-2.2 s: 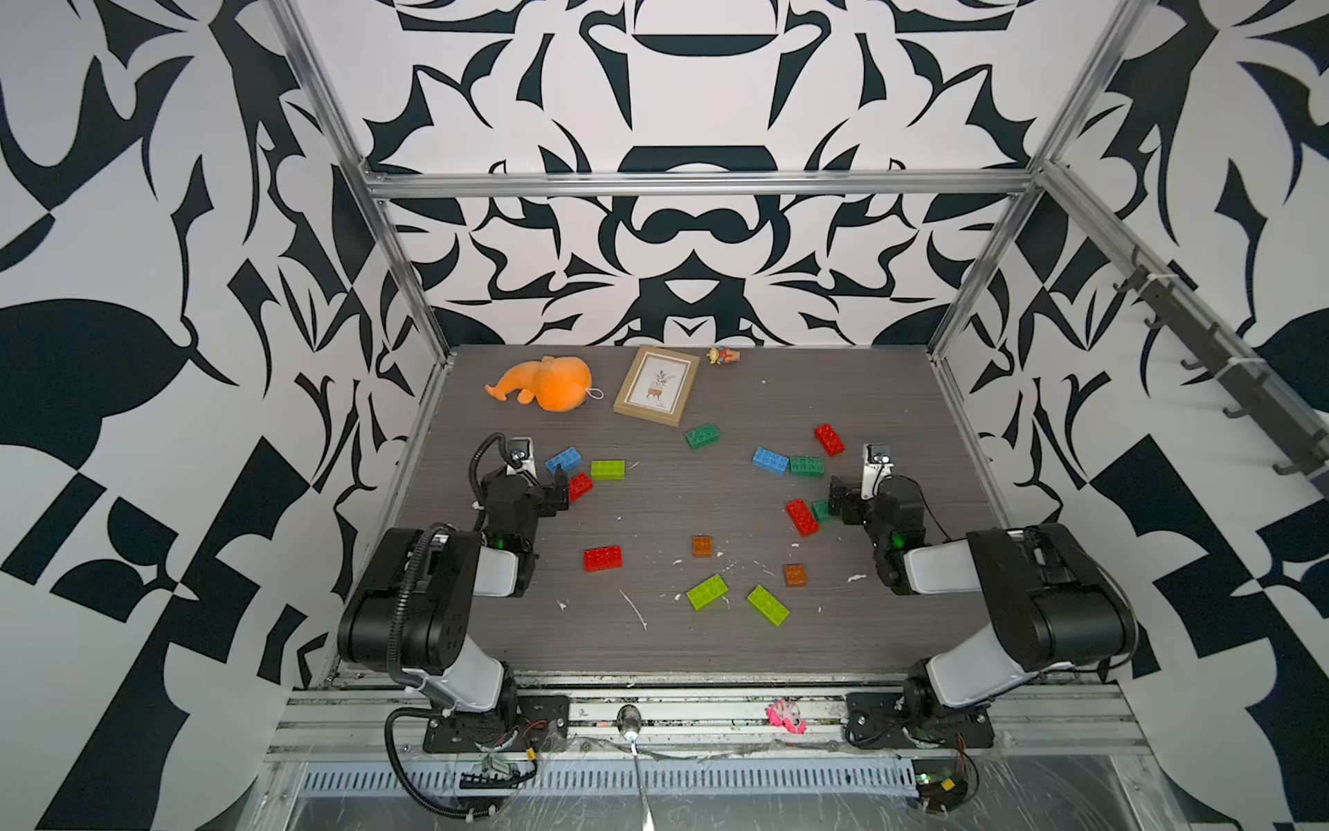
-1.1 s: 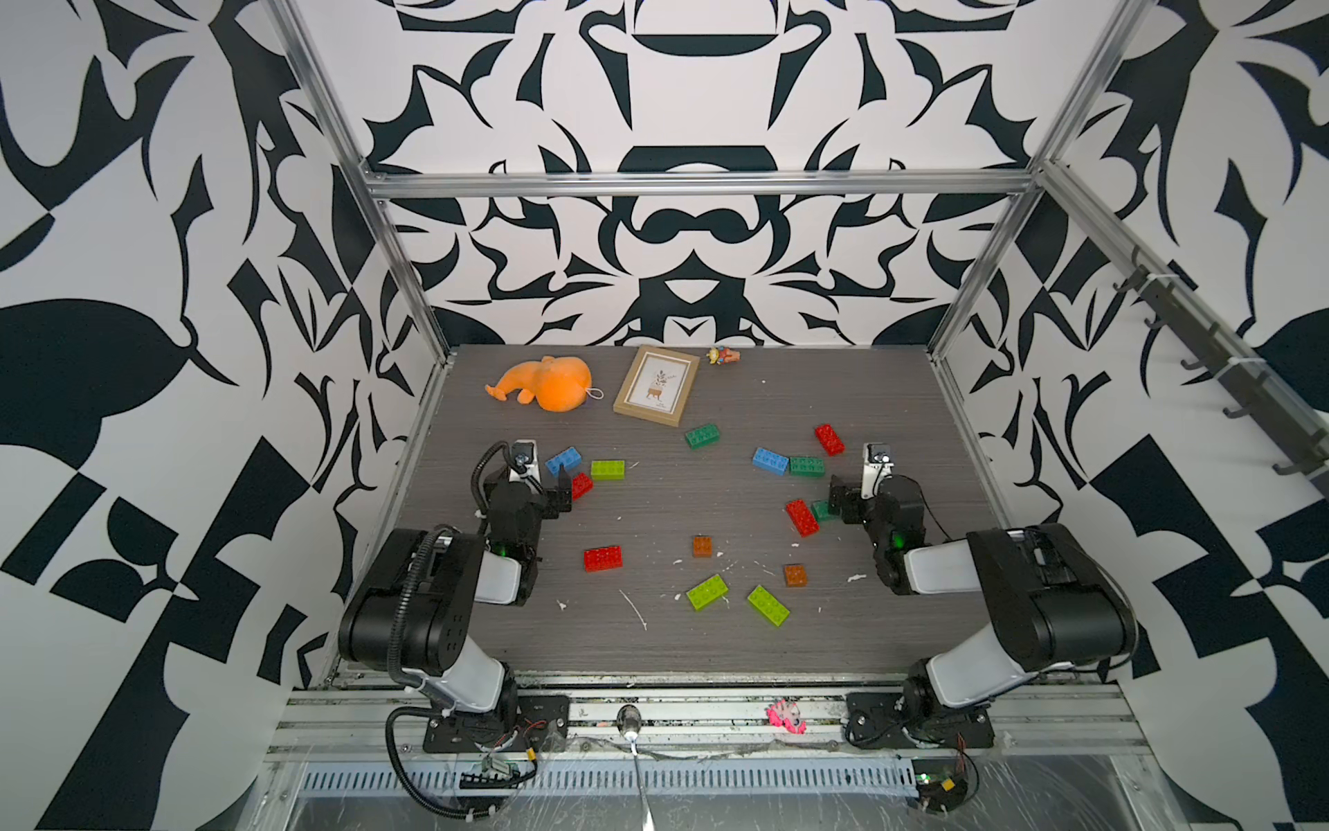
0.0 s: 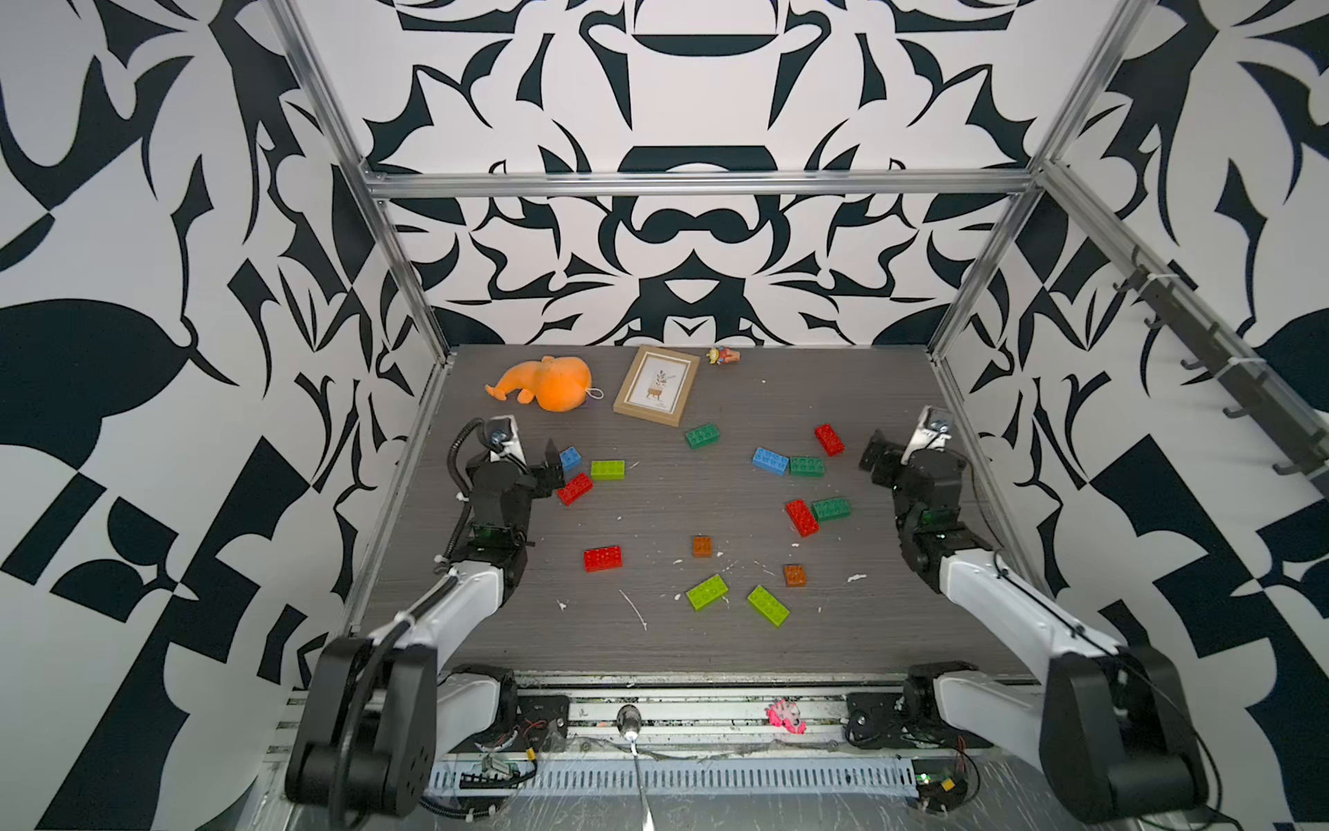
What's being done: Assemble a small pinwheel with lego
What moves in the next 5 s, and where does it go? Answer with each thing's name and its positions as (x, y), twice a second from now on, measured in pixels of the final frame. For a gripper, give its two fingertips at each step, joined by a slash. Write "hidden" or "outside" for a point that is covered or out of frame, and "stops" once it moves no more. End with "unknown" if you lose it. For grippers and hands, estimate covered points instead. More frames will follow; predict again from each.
lime green lego brick: (768, 605) (768, 605) (768, 605) hidden hidden (750, 560) (741, 527) (735, 507) stops
left gripper: (550, 440)/(559, 470) (550, 463)/(559, 492) (657, 551)/(625, 583) (694, 591)/(660, 626) (695, 573)/(664, 616) (689, 574)/(658, 620) (689, 575)/(658, 622) (688, 574)/(657, 623) (682, 572)/(653, 620) (665, 558)/(642, 607) (648, 551)/(632, 601)
right gripper: (876, 432)/(864, 463) (860, 459)/(849, 488) (760, 570)/(777, 602) (749, 593)/(765, 626) (743, 579)/(758, 609) (731, 547)/(746, 572) (723, 521)/(748, 533) (720, 490)/(732, 512) (716, 555)/(718, 586) (696, 575)/(700, 605) (680, 581)/(685, 609)

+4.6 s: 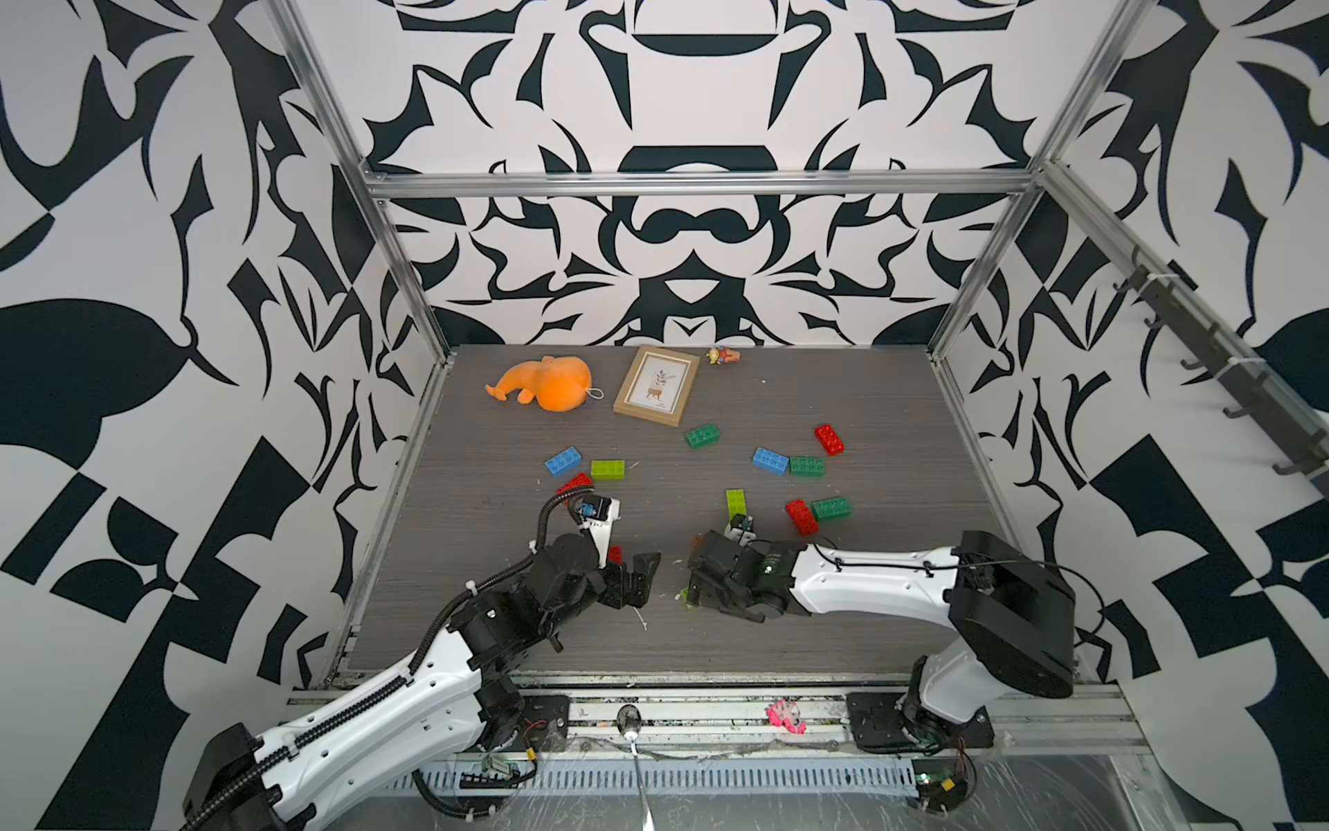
lime green lego brick: (706, 592) hidden hidden hidden (687, 609) hidden hidden (667, 611) (673, 611) hidden hidden
left gripper: (660, 555)/(640, 605) (645, 549)/(630, 600) (629, 544)/(621, 596) (627, 543)/(619, 595) (633, 544)/(622, 597) stops
right gripper: (691, 575)/(696, 605) (677, 582)/(682, 611) (662, 589)/(668, 617) (663, 593)/(671, 621) (674, 595)/(686, 624) (672, 600)/(682, 632) (653, 597)/(661, 629) (641, 592)/(651, 620) (652, 601)/(665, 628) (658, 603)/(671, 630) (664, 605)/(677, 632)

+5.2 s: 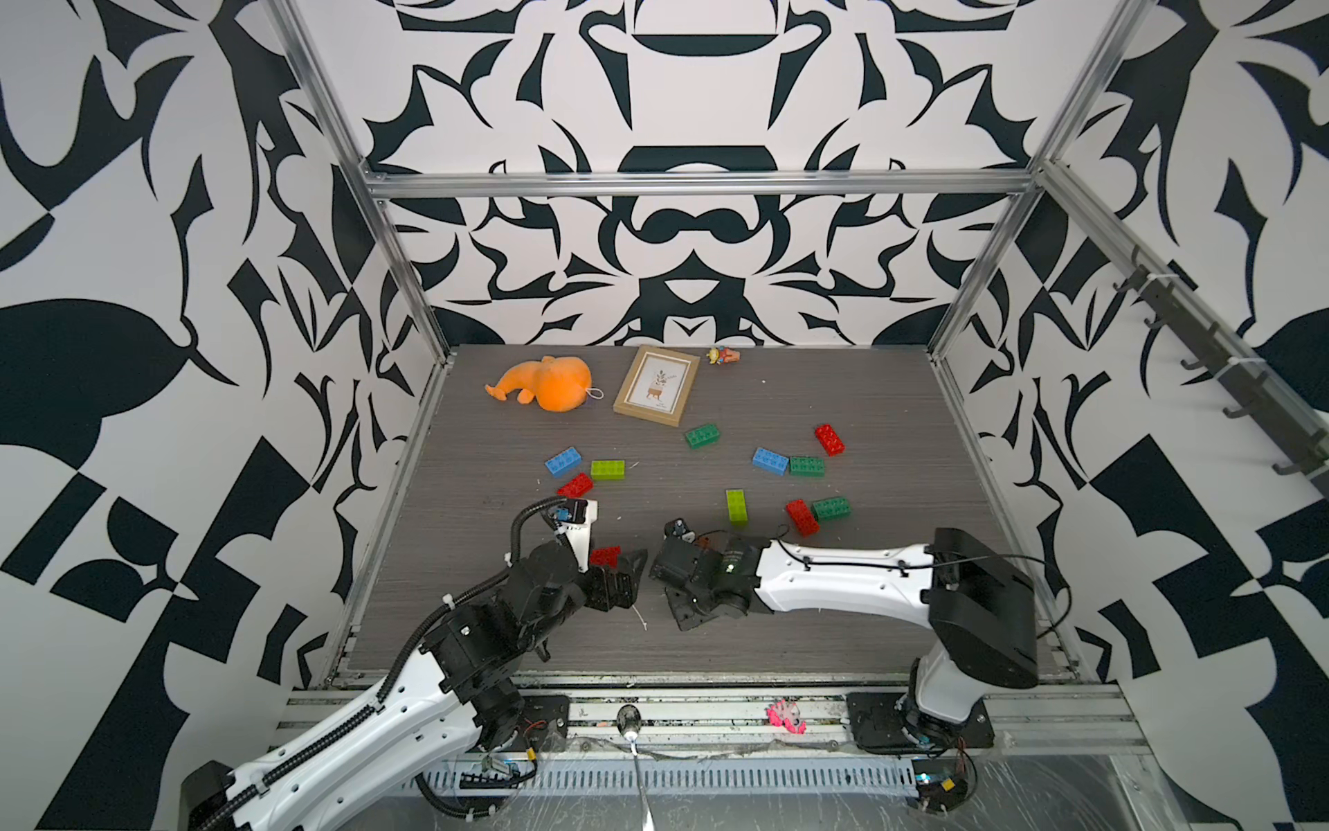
left gripper: (646, 551)/(629, 605) (652, 564)/(618, 616) (629, 592)/(585, 650) (635, 597)/(589, 653) (640, 601)/(592, 657) (641, 602)/(592, 658) (642, 602)/(592, 659) (642, 602)/(591, 659) (644, 599)/(593, 656) (663, 580)/(616, 632) (716, 561)/(667, 602)
right gripper: (671, 602)/(683, 629) (721, 577)/(732, 601) (742, 572)/(756, 590) (732, 562)/(756, 571) (725, 554)/(756, 554) (728, 551)/(758, 551) (727, 547)/(756, 547) (722, 546)/(756, 546) (723, 531)/(761, 534) (773, 472)/(773, 503) (764, 475)/(766, 503)

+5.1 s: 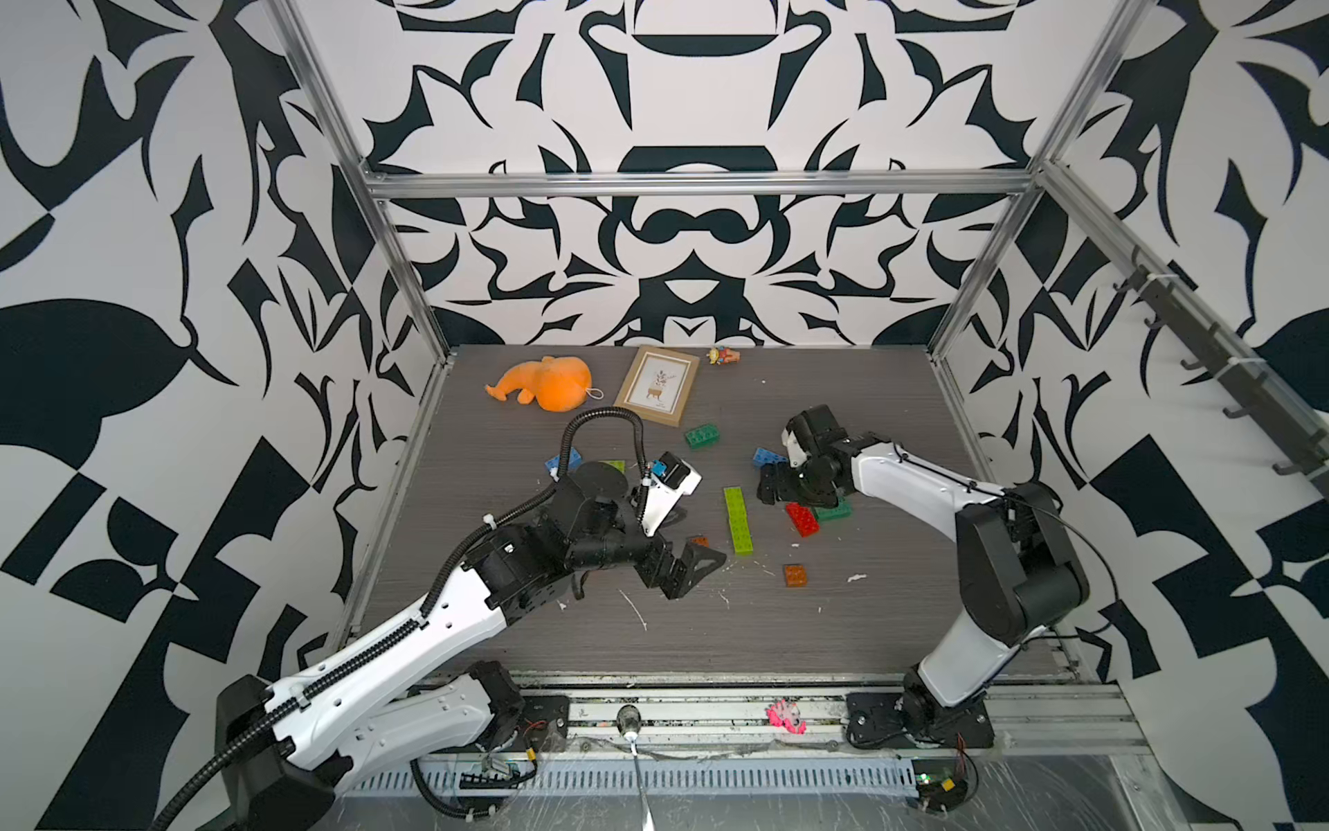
red lego brick: (802, 517) (802, 521) (800, 526) (797, 528) (793, 530) (793, 530) (771, 526) (753, 521) stops
left gripper: (727, 557)/(677, 596) (729, 559)/(675, 598) (731, 567)/(675, 607) (733, 571)/(675, 611) (733, 575)/(675, 615) stops
right gripper: (762, 476)/(764, 503) (764, 482)/(768, 509) (781, 517)/(812, 524) (785, 524)/(812, 528) (781, 530)/(810, 534) (783, 530)/(810, 534) (761, 530)/(788, 532) (743, 528)/(770, 528) stops

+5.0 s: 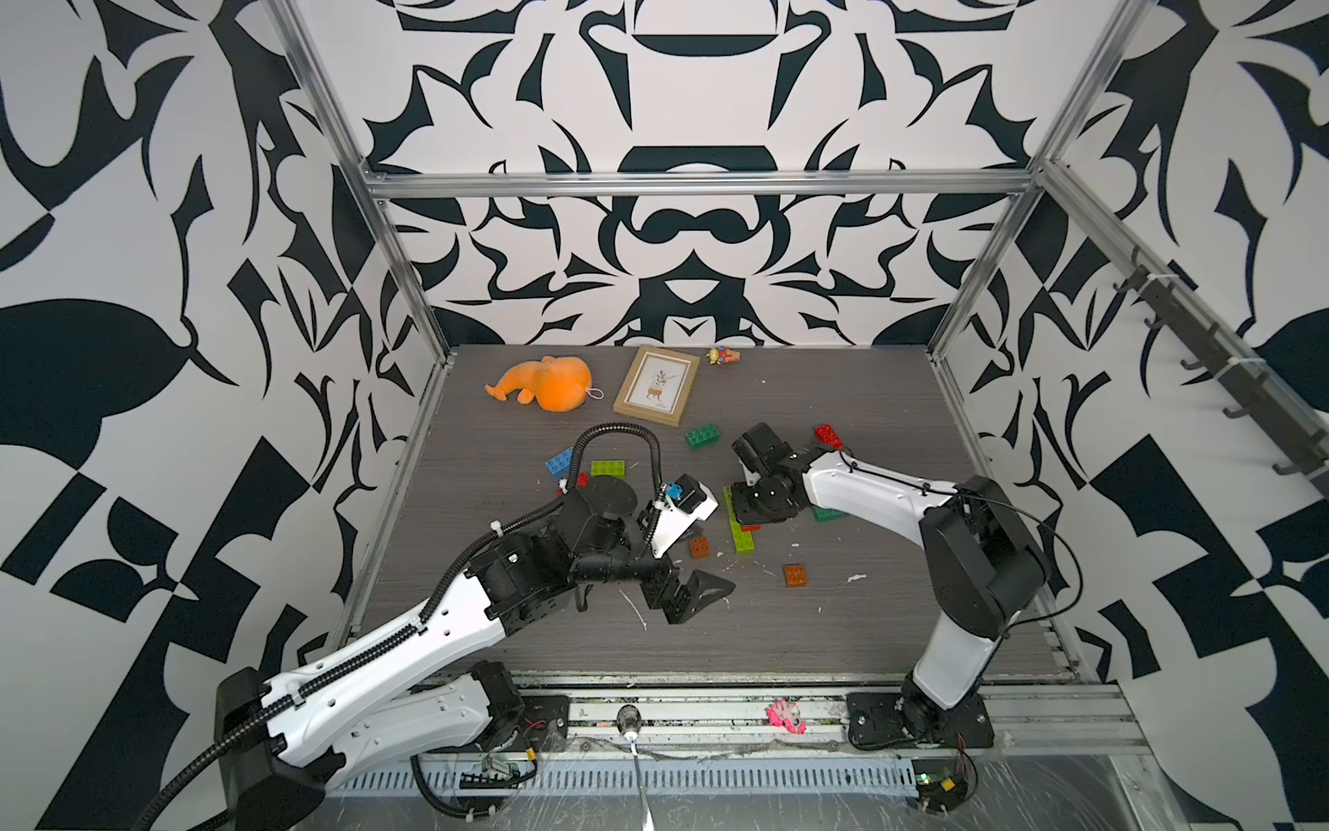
left gripper: (735, 584)/(675, 623) (735, 586)/(675, 623) (737, 588)/(675, 627) (737, 595)/(675, 633) (737, 598)/(673, 635) (737, 602)/(673, 640) (740, 612)/(675, 649) (741, 610)/(683, 648) (738, 578)/(692, 622) (708, 541)/(681, 583) (664, 507)/(656, 545)
right gripper: (737, 521)/(764, 521) (733, 517)/(760, 517) (735, 519)/(762, 519) (740, 521)/(767, 521) (740, 520)/(767, 518) (742, 522)/(770, 520) (746, 524)/(775, 521) (748, 524)/(777, 521) (748, 520)/(778, 516) (751, 522)/(778, 527) (757, 531)/(777, 551)

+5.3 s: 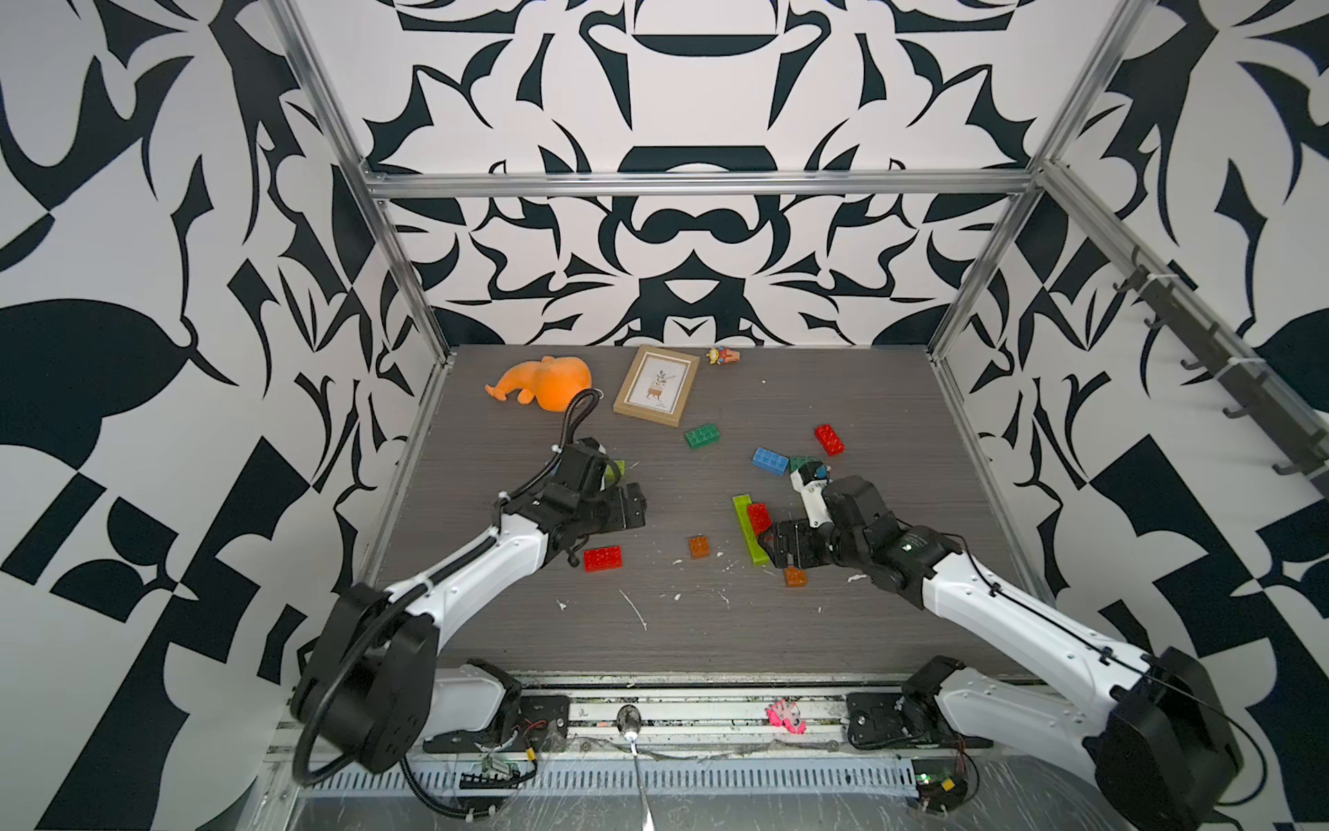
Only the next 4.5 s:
left gripper: (638, 486)/(642, 521) (646, 443)/(660, 488) (629, 418)/(648, 457) (608, 424)/(622, 459) (588, 430)/(595, 460) (573, 440)/(578, 467) (581, 439)/(586, 466) (591, 429)/(594, 457) (595, 432)/(598, 461) (611, 444)/(613, 475)

